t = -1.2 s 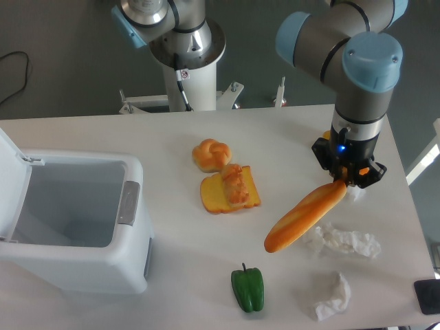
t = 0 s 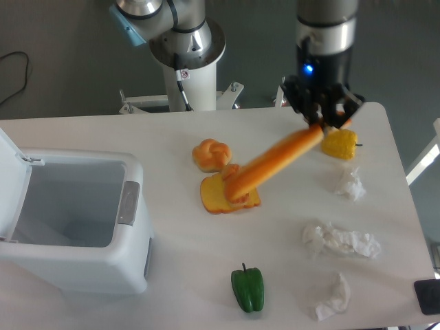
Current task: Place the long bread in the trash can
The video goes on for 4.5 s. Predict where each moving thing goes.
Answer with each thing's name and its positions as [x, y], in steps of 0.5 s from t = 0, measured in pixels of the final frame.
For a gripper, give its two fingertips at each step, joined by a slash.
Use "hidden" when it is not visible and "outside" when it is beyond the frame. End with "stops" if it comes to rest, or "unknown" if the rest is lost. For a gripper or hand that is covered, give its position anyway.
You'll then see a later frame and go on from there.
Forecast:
long baguette bread: [282, 159] [217, 112] [131, 148] [65, 198] [43, 208] [36, 214] [34, 219] [76, 204] [93, 233] [93, 233]
gripper: [320, 138]/[320, 138] [259, 93]/[259, 93] [182, 130]/[182, 130] [115, 184]/[115, 184] [83, 194]/[83, 194] [72, 205]/[68, 204] [82, 217]/[57, 201] [90, 218]/[48, 190] [142, 214]/[93, 191] [285, 197]/[236, 184]

